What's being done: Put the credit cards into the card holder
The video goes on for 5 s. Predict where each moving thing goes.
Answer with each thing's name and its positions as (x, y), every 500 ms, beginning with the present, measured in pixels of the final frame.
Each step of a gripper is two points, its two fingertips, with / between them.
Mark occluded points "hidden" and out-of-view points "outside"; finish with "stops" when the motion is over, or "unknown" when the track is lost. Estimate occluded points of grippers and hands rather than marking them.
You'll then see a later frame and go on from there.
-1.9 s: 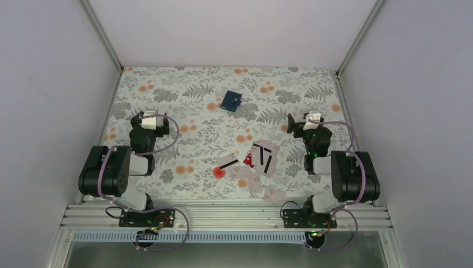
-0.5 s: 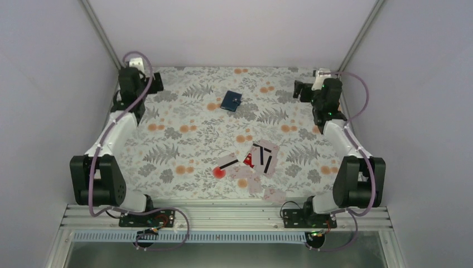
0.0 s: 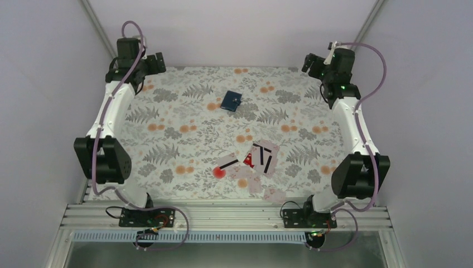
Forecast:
dark blue card holder: (231, 101) (231, 101) (231, 101) (231, 101) (231, 101) (230, 102) (224, 108) (220, 112) (218, 111) (217, 112) (211, 121)
robot's left gripper: (139, 63)/(163, 59) (186, 70)/(207, 71) (215, 87)/(234, 89) (222, 100)/(240, 103) (222, 101)/(240, 105) (223, 101)/(238, 105) (208, 115)/(225, 120) (194, 130)/(215, 135) (213, 103)/(231, 109) (208, 111)/(226, 117) (206, 116)/(220, 120)
robot's right gripper: (308, 57)/(330, 64) (298, 75)/(318, 84) (294, 92)/(314, 102) (293, 101)/(312, 111) (292, 104)/(311, 113) (292, 104)/(311, 114) (290, 105)/(308, 115) (277, 108)/(295, 117) stops

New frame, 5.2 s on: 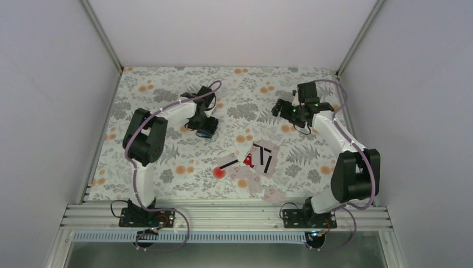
dark blue card holder: (207, 128) (205, 126) (211, 115) (217, 112) (222, 109) (227, 106) (228, 107) (228, 111) stops
robot's left gripper: (199, 128)/(214, 132) (194, 128)/(210, 132) (199, 118)/(215, 123) (206, 113)/(221, 121) (212, 114)/(226, 120) (218, 109)/(231, 115) (219, 109)/(232, 116) (206, 101)/(224, 109) (207, 101)/(224, 113) (212, 107)/(230, 121) (203, 104)/(223, 118)
robot's right gripper: (272, 110)/(291, 118) (244, 107)/(263, 112) (221, 106)/(240, 112) (215, 105)/(227, 109) (232, 95)/(242, 97) (234, 104)/(242, 106) (234, 105)/(237, 105) (234, 108)/(235, 108) stops

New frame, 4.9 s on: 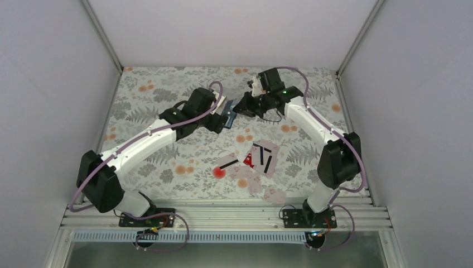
dark blue card holder: (228, 114) (220, 114) (212, 121) (208, 132) (209, 137) (211, 138) stops
robot's left gripper: (204, 105)/(225, 119) (192, 102)/(210, 111) (193, 115)/(199, 116) (188, 125)/(193, 126) (194, 111)/(204, 116) (204, 129)/(215, 137) (206, 135)/(219, 147) (204, 134)/(217, 146) (207, 133)/(220, 146) (203, 131)/(216, 144) (203, 130)/(217, 143)
robot's right gripper: (234, 110)/(235, 111) (232, 111)/(233, 112) (226, 117)/(226, 117) (218, 130)/(218, 130) (216, 132)/(216, 133) (218, 133)/(218, 133) (220, 130)/(221, 131) stops

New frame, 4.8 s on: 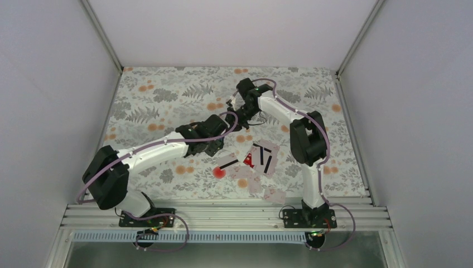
dark blue card holder: (214, 138) (214, 138) (214, 138) (213, 140) (211, 144) (208, 146) (206, 145) stops
robot's left gripper: (203, 131)/(216, 144) (200, 131)/(215, 145) (201, 133)/(216, 147) (198, 132)/(212, 145) (192, 131)/(205, 138) (194, 135)/(206, 140) (186, 141)/(198, 144) (194, 142)/(195, 142) stops
robot's right gripper: (221, 132)/(222, 132) (222, 131)/(222, 132) (221, 131)/(222, 131) (221, 131)/(221, 132) (222, 136)/(223, 137) (220, 137)/(220, 137) (215, 139)/(215, 139) (213, 139)/(216, 140) (218, 129)/(224, 129) (239, 94)/(261, 97) (245, 126)/(267, 127)

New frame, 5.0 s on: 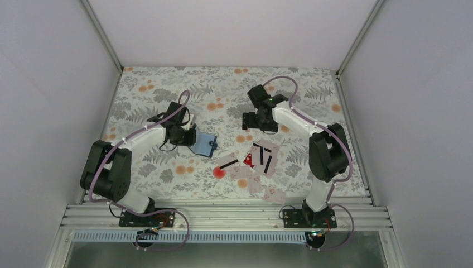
pale card with black stripe: (259, 156) (259, 156) (258, 156) (258, 157) (258, 157) (255, 154) (253, 150) (245, 143) (236, 126) (231, 118) (228, 115)
robot's left gripper: (193, 141)/(194, 141) (193, 142)/(194, 142) (193, 142)/(194, 142) (193, 143)/(194, 143) (193, 143)/(194, 143) (193, 143)/(194, 143) (190, 141)/(198, 142) (188, 129)/(201, 130) (203, 110)/(213, 111) (215, 105)/(221, 104) (226, 108)/(229, 109)
robot's right gripper: (245, 126)/(267, 128) (250, 150)/(268, 150) (250, 153)/(268, 152) (250, 155)/(267, 154) (252, 157)/(264, 156) (252, 157)/(264, 156) (247, 150)/(259, 149) (238, 142)/(250, 141) (228, 125)/(239, 124) (224, 121)/(234, 117) (221, 118)/(231, 114)

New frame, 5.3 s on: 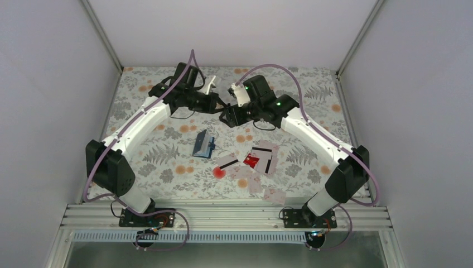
dark blue card holder: (203, 145) (203, 145) (203, 145) (203, 145) (203, 145) (203, 146) (203, 146) (203, 146) (199, 146) (195, 144) (193, 143)
pale card with black stripe: (227, 114) (230, 114) (234, 114) (237, 113) (245, 129) (247, 133) (248, 133) (247, 133) (243, 134) (238, 135) (234, 134)
robot's left gripper: (226, 108)/(226, 108) (230, 104)/(230, 104) (234, 102)/(234, 102) (215, 113)/(227, 118) (194, 135)/(214, 146) (190, 134)/(209, 145) (191, 139)/(210, 151) (188, 138)/(207, 149) (183, 135)/(197, 139) (182, 139)/(188, 139) (188, 140)/(189, 140)
robot's right gripper: (220, 118)/(233, 113) (230, 115)/(242, 111) (233, 116)/(233, 115) (238, 119)/(238, 119) (246, 130)/(247, 130) (248, 132)/(248, 132) (248, 132)/(248, 132) (248, 133)/(248, 133) (242, 133)/(243, 133) (236, 134)/(237, 134) (229, 131)/(230, 131)

